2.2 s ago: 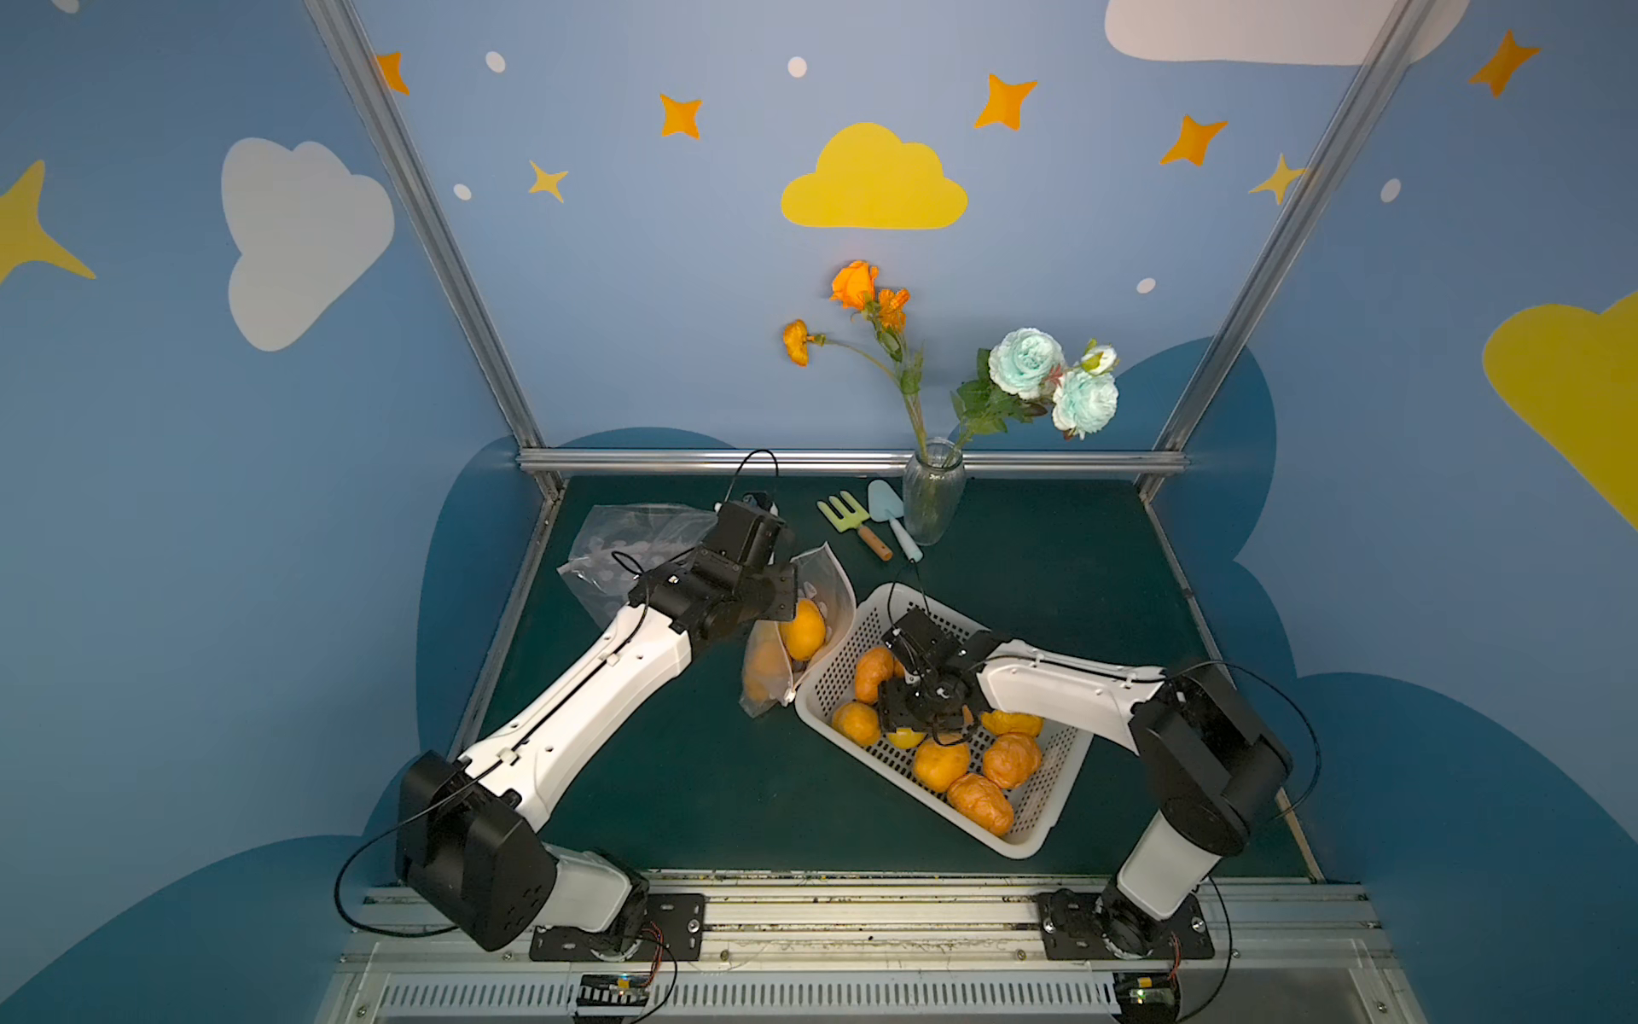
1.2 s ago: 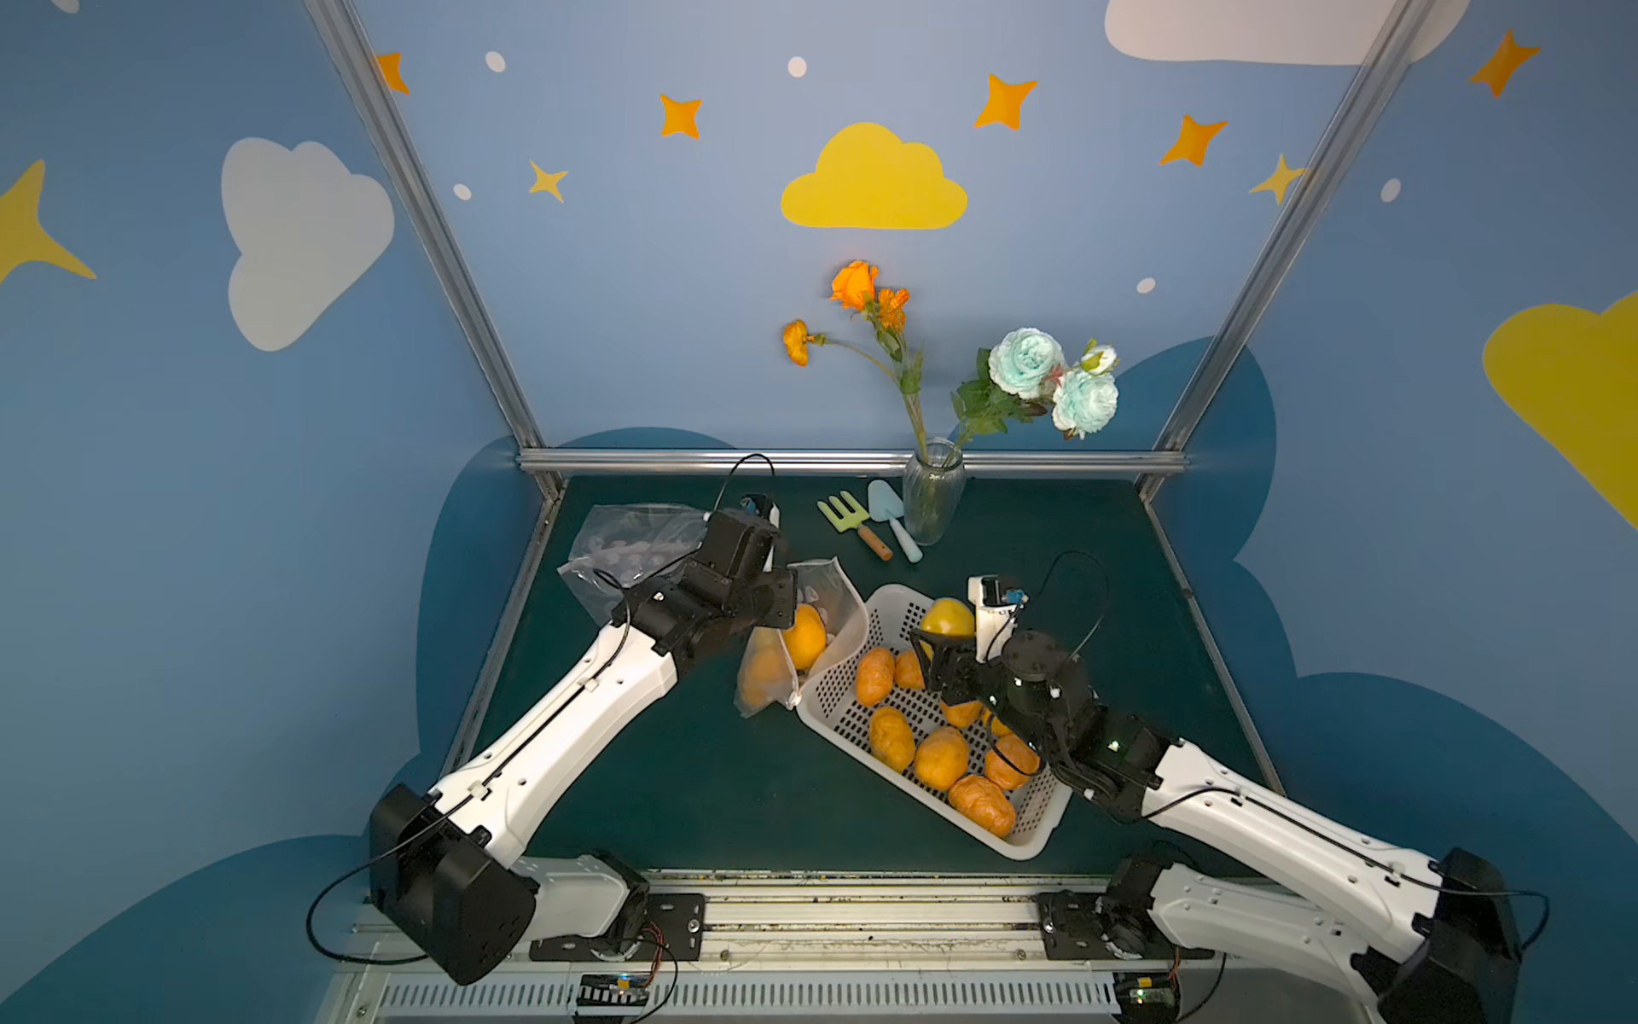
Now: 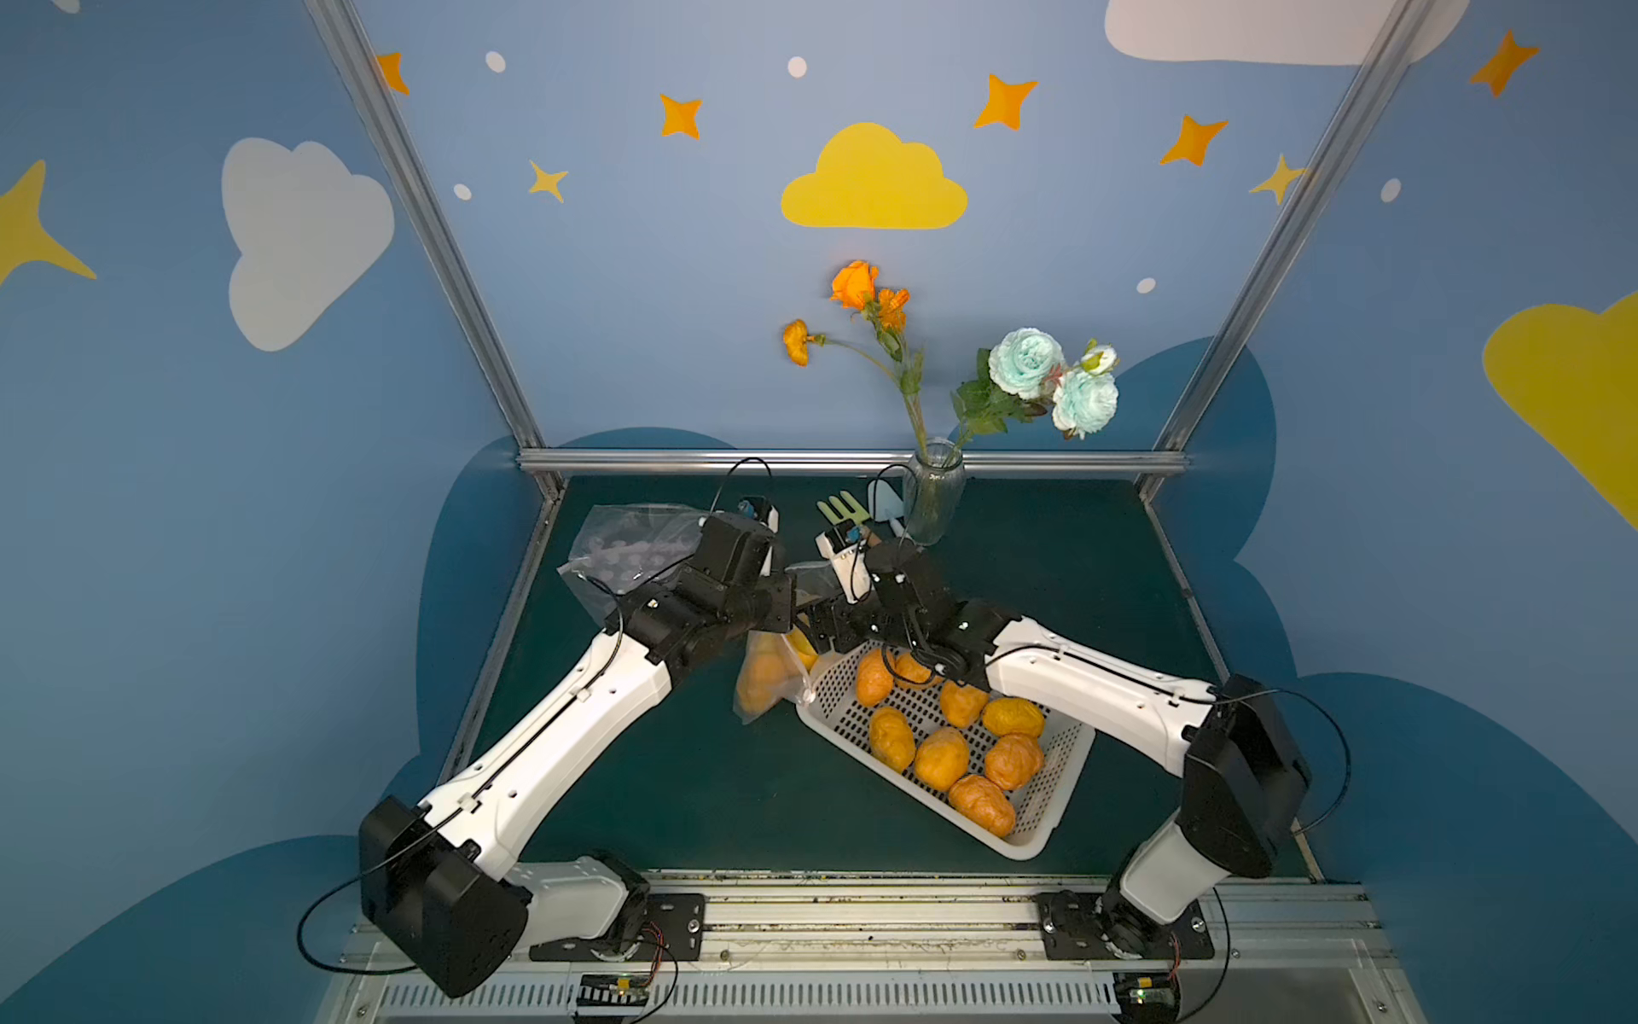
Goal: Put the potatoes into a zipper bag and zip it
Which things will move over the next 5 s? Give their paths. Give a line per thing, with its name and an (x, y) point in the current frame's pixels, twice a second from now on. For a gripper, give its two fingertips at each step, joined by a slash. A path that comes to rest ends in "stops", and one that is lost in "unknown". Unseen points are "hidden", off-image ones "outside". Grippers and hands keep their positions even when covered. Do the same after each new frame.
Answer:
clear zipper bag with potatoes: (783, 643) (785, 640) (788, 635) (783, 600) (773, 600) (763, 607) stops
yellow potato: (804, 635) (792, 638) (770, 658) (784, 634) (785, 631) (792, 627) (787, 628) stops
orange potato: (793, 650) (792, 646) (799, 632) (785, 596) (771, 602) (757, 616) stops
left gripper: (786, 607)/(786, 614) (787, 606)/(787, 614) (786, 604)/(786, 612) (758, 594)/(758, 602) (750, 582)/(747, 596) (748, 568)/(739, 596) (739, 567)/(726, 596) stops
right gripper: (796, 617)/(816, 645) (819, 604)/(837, 638) (842, 609)/(852, 640) (809, 559)/(823, 590) (801, 566)/(824, 596) (817, 598)/(850, 633) (844, 631)/(877, 678) (812, 662)/(847, 702) (810, 648)/(837, 684) (803, 631)/(833, 665) (802, 617)/(822, 638)

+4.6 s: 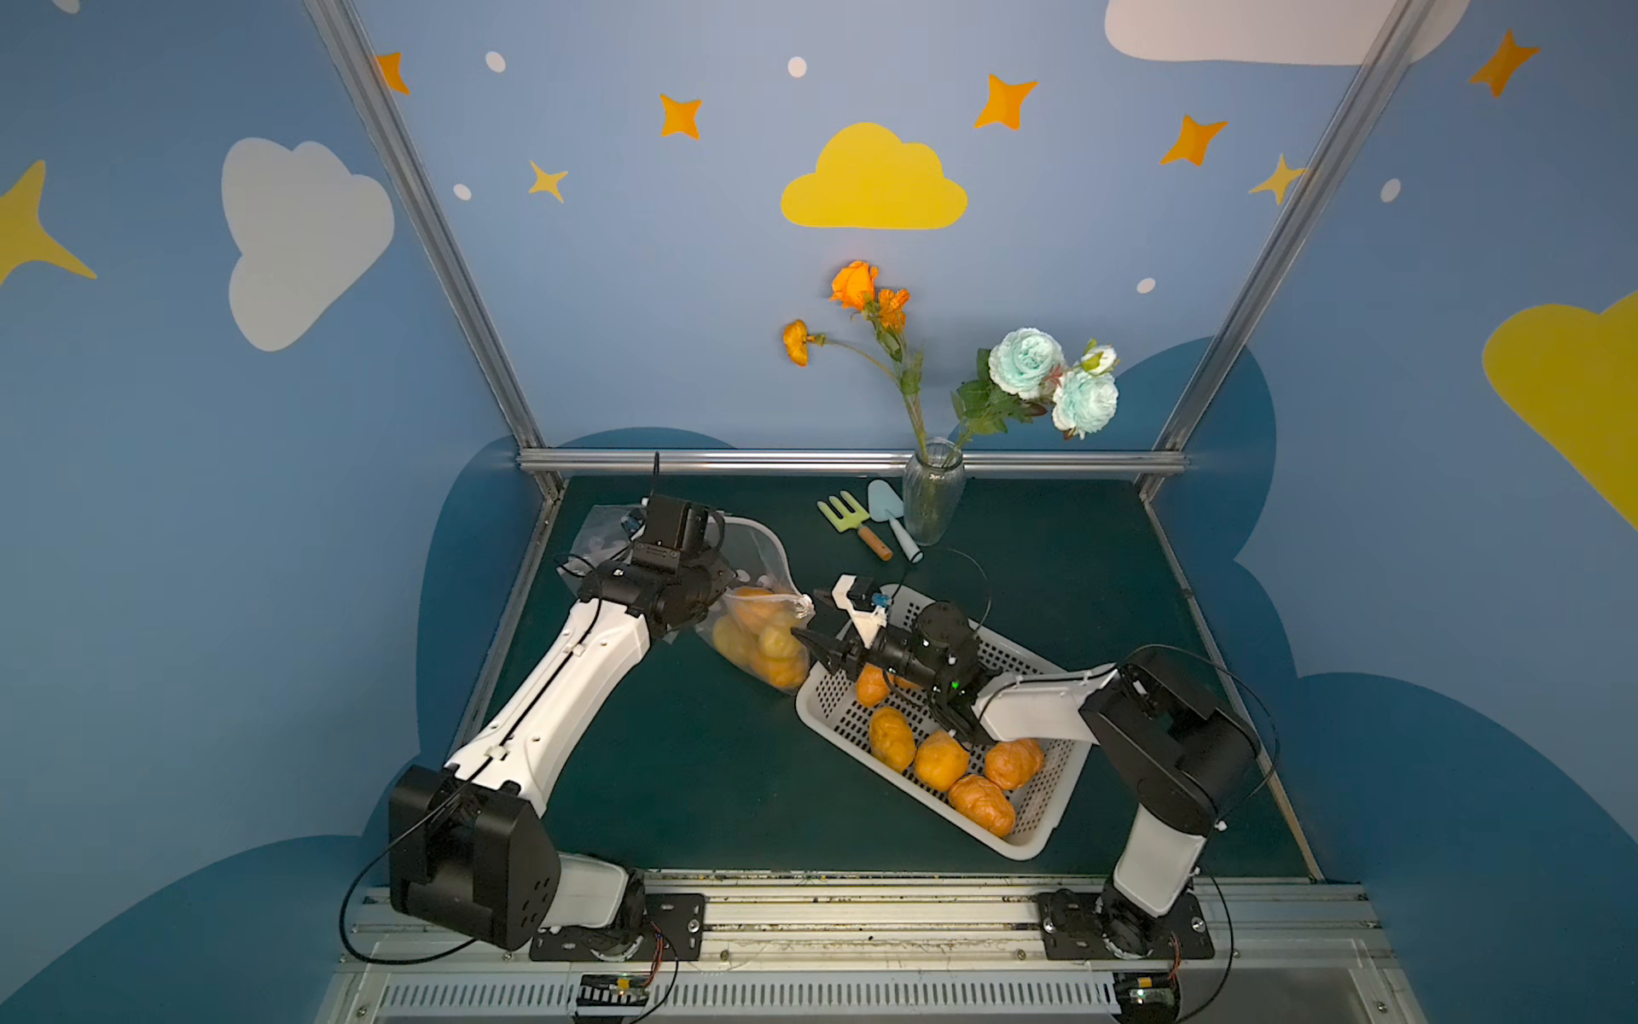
left gripper: (727, 568)/(712, 599) (729, 568)/(714, 597) (729, 570)/(714, 596) (779, 581)/(761, 605) (799, 590)/(783, 611) (795, 593)/(783, 608) (786, 596)/(779, 603) (779, 595)/(774, 600) (773, 591)/(768, 596) (763, 585)/(758, 590) (720, 571)/(715, 577)
right gripper: (796, 630)/(832, 663) (805, 613)/(819, 629) (802, 605)/(810, 614) (797, 598)/(805, 606) (794, 596)/(802, 604) (792, 597)/(800, 605) (791, 599)/(799, 606) (795, 602)/(802, 610) (801, 608)/(809, 615) (809, 614)/(816, 621) (822, 618)/(829, 626)

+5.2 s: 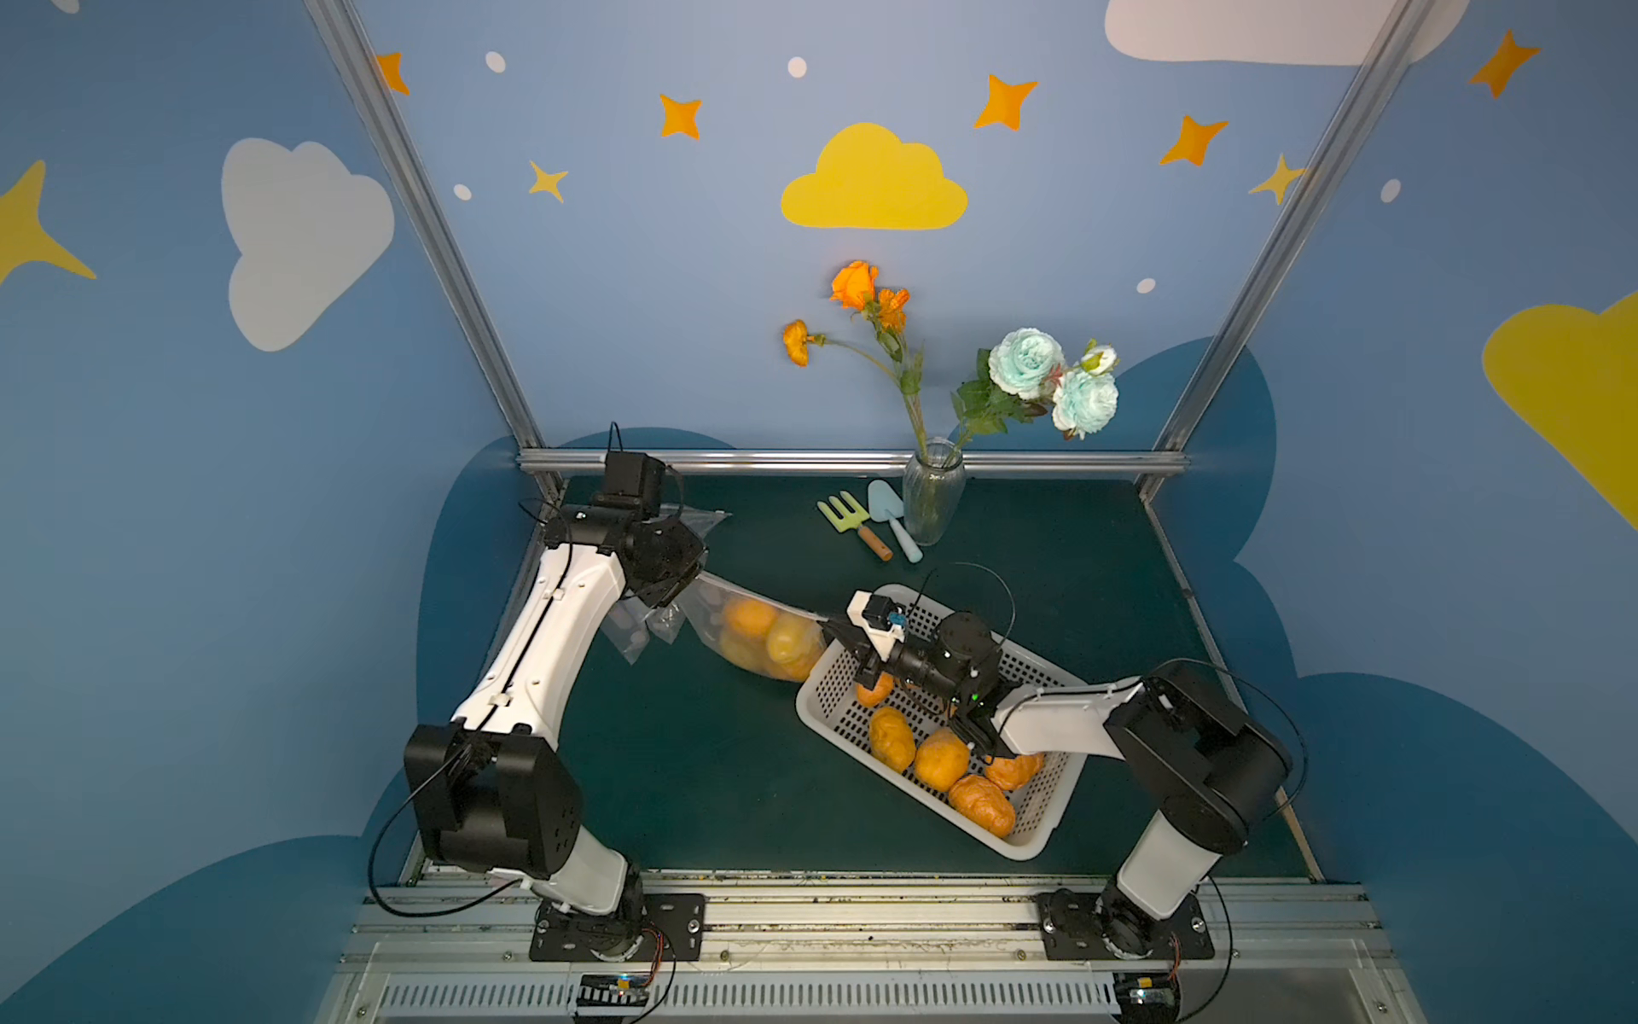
clear zipper bag with potatoes: (758, 630) (752, 635) (770, 581) (795, 564) (819, 547) (832, 529) stops
yellow potato: (791, 643) (793, 645) (809, 584) (832, 567) (856, 550) (865, 530) stops
orange potato: (747, 620) (747, 627) (758, 581) (784, 562) (811, 543) (825, 532) stops
left gripper: (699, 568)/(694, 573) (673, 566)/(668, 571) (696, 525)/(691, 530) (733, 507)/(722, 517) (771, 489)/(753, 504) (749, 514)/(727, 538) (710, 549)/(686, 579) (701, 555)/(675, 585) (701, 550)/(674, 579) (701, 548)/(668, 581) (692, 546)/(654, 588)
right gripper: (827, 620)/(834, 627) (837, 614)/(845, 622) (855, 538)/(860, 545) (869, 524)/(875, 537) (883, 510)/(890, 528) (897, 515)/(914, 542) (916, 542)/(936, 574) (921, 559)/(940, 593) stops

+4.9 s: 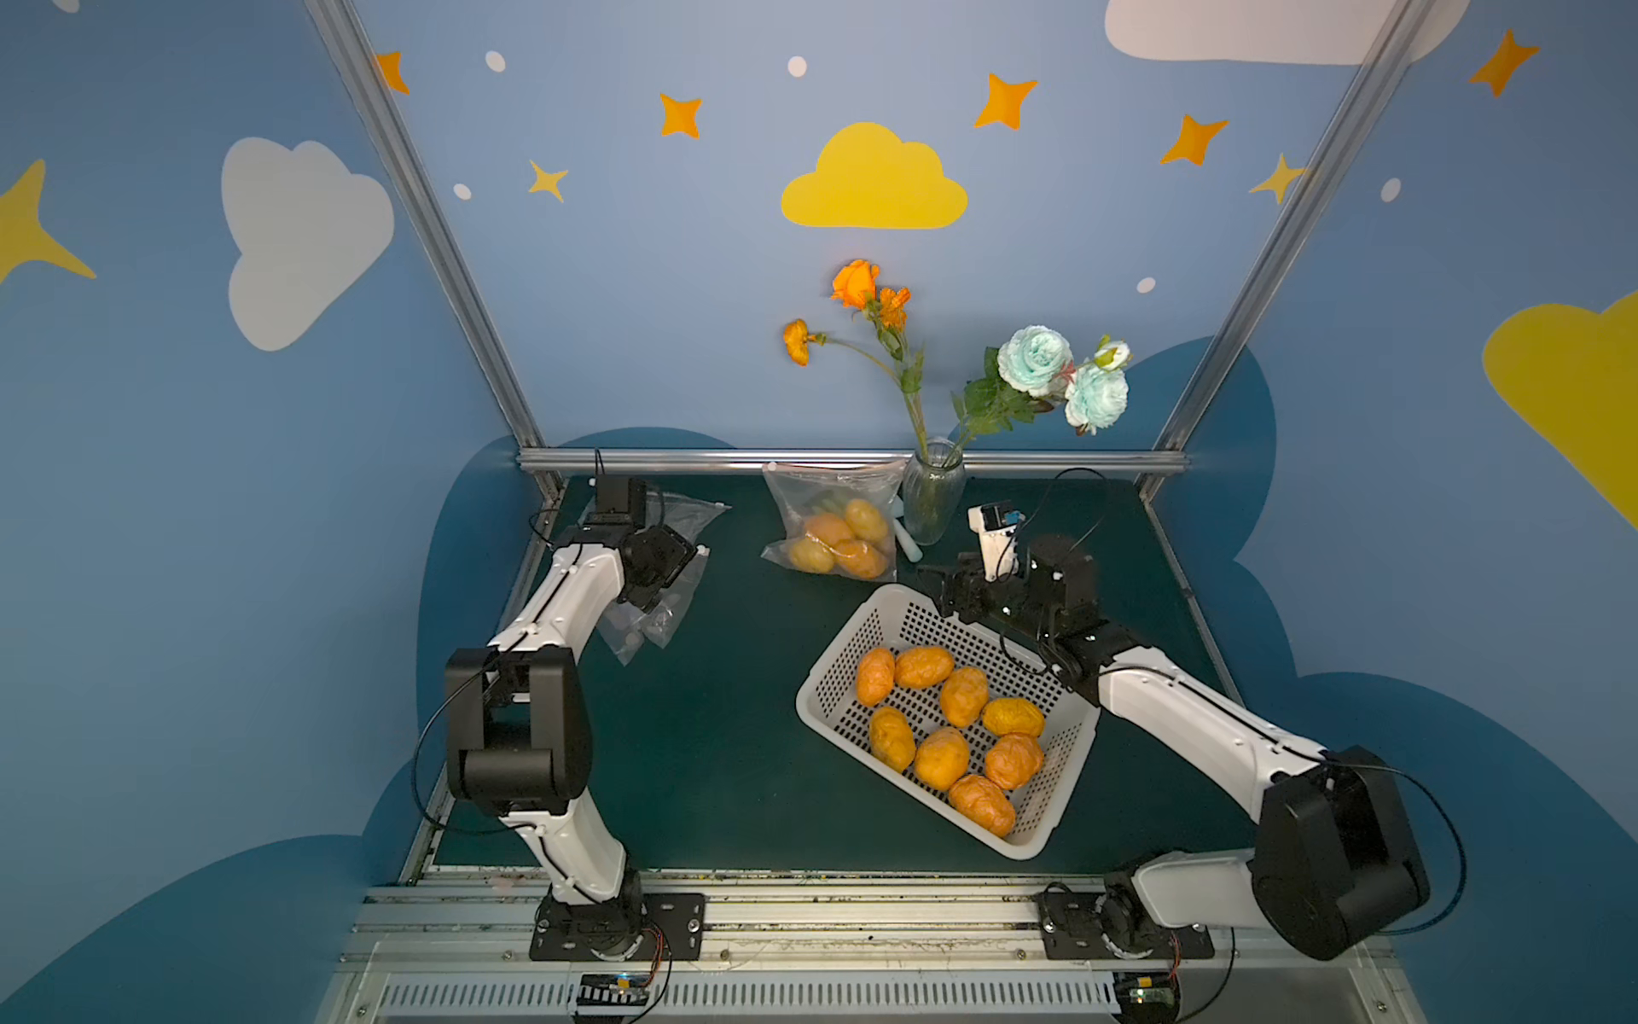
empty clear zipper bag: (645, 573) (645, 573) (648, 568) (714, 527) (811, 568) (868, 622) (886, 635) (880, 635) (880, 635) (872, 586) (844, 593)
left gripper: (694, 548)/(655, 589) (686, 538)/(648, 586) (673, 545)/(658, 568) (750, 504)/(747, 512) (832, 581)/(829, 589) (888, 637)/(886, 645) (904, 671)/(901, 678) (896, 671)/(893, 678) (898, 671)/(896, 678) (856, 637)/(849, 651) (822, 609)/(812, 628)
right gripper: (914, 566)/(934, 602) (911, 566)/(932, 602) (909, 566)/(929, 602) (937, 561)/(955, 599) (985, 581)/(993, 632) (993, 579)/(998, 630) (950, 563)/(965, 602) (944, 579)/(960, 609) (934, 591)/(942, 599) (934, 534)/(940, 541) (896, 547)/(901, 555)

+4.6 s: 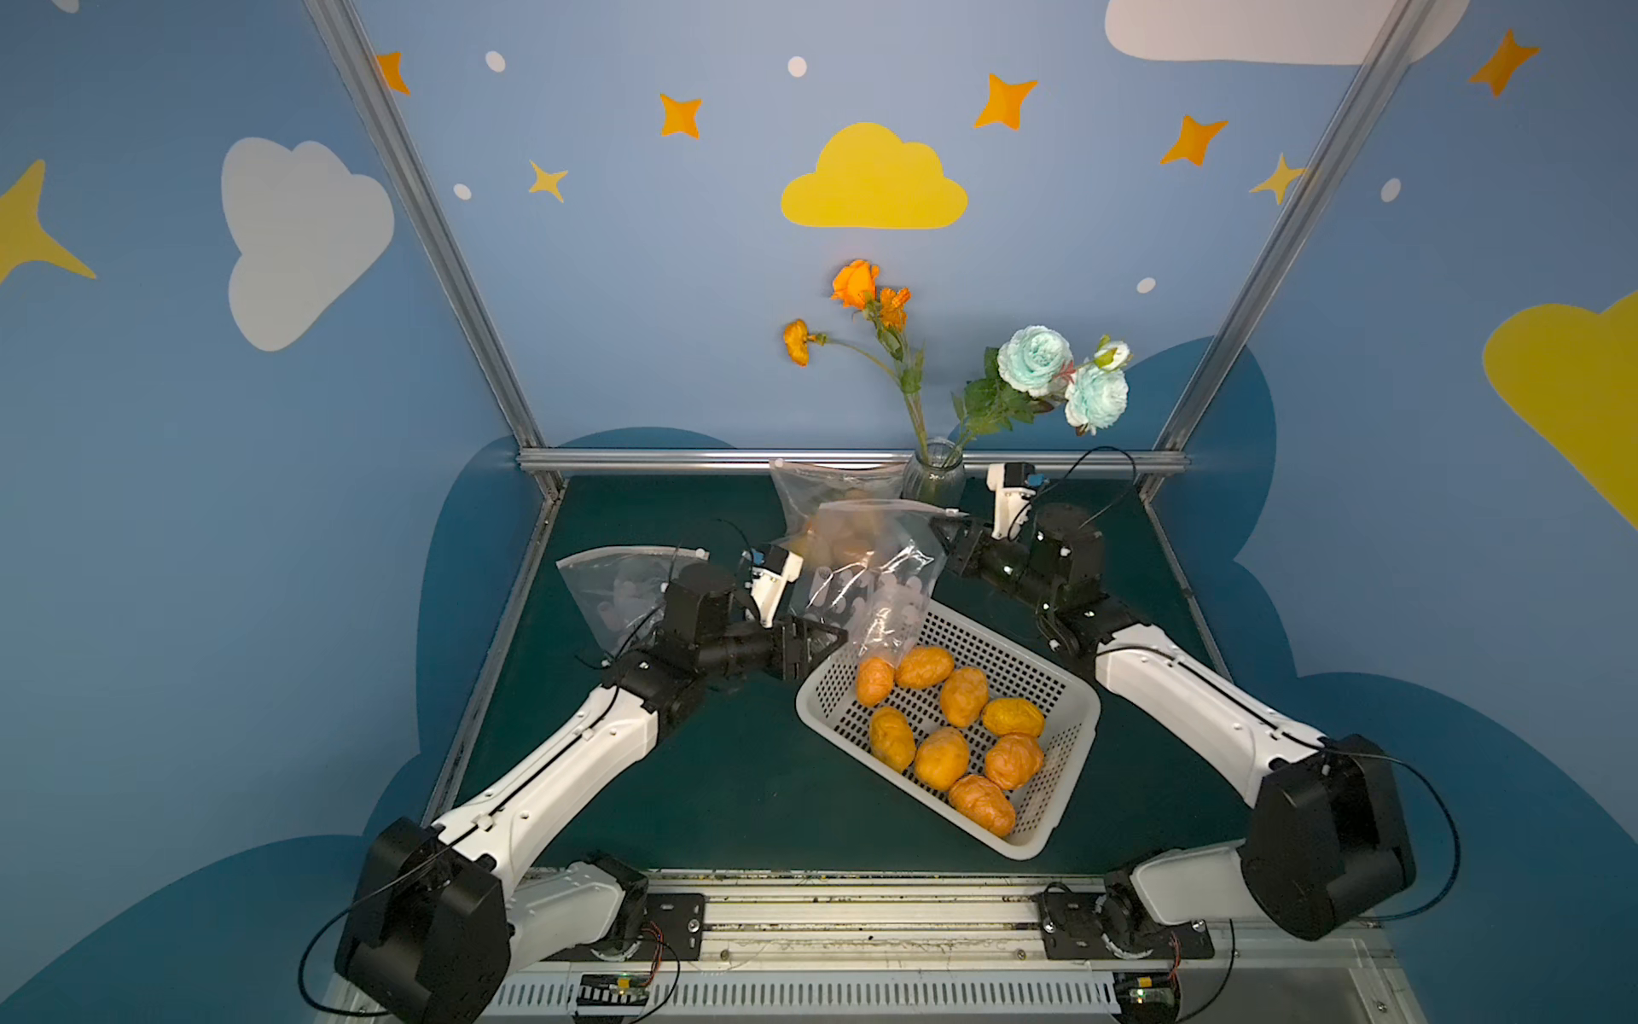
empty clear zipper bag: (870, 576) (837, 597) (804, 618) (778, 635) (776, 634) (780, 619) (796, 582) (798, 571) (773, 550) (802, 582) (804, 584)
left gripper: (847, 630)/(839, 645) (816, 604)/(805, 623) (785, 579)/(770, 601) (760, 559)/(741, 584) (757, 561)/(740, 581) (756, 550)/(752, 558) (778, 523)/(776, 531) (803, 548)/(801, 556) (786, 543)/(786, 551) (811, 572)/(811, 580) (814, 572)/(814, 580)
right gripper: (934, 522)/(939, 530) (887, 553)/(892, 561) (839, 584)/(844, 592) (800, 609)/(805, 617) (796, 610)/(801, 618) (804, 610)/(813, 626) (844, 584)/(869, 629) (857, 549)/(880, 589) (841, 546)/(868, 580) (834, 551)/(864, 581) (826, 556)/(852, 581)

